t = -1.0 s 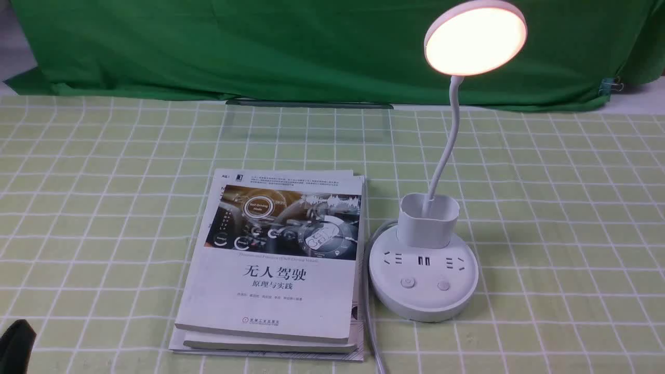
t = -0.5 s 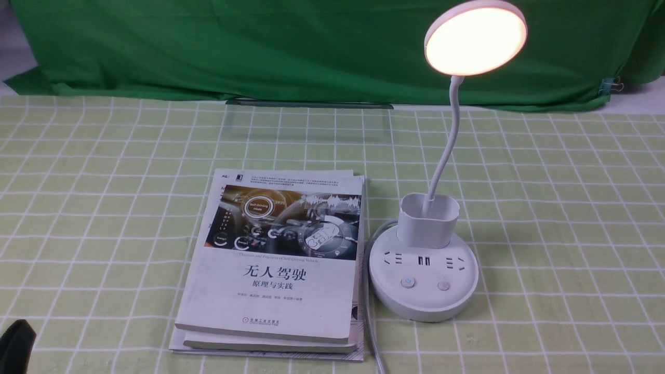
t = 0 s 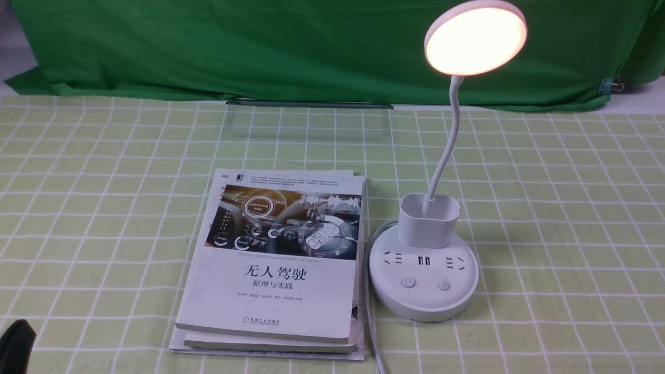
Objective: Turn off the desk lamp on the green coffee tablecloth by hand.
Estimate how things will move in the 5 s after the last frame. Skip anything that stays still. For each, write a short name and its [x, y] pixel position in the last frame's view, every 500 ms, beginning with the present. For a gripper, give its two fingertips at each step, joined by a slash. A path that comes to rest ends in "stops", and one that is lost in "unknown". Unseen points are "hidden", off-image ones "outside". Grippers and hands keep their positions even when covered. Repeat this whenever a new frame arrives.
robot's right gripper: outside outside outside [557, 262]/[561, 261] [440, 258]/[443, 257] [430, 262]/[434, 261] [431, 260]/[434, 259] [428, 263]/[431, 262] [431, 243]/[434, 242] [424, 262]/[427, 260] [429, 237]/[432, 236]

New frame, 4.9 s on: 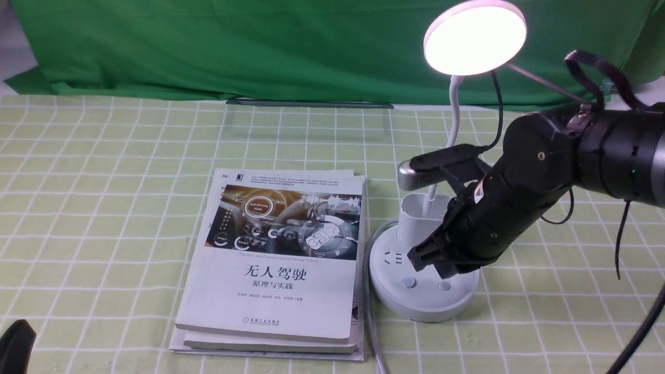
robot's right gripper: [428, 248]/[431, 246] [426, 250]/[429, 248] [429, 253]/[432, 252] [510, 291]/[514, 289] [527, 237]/[530, 235] outside outside outside outside stops

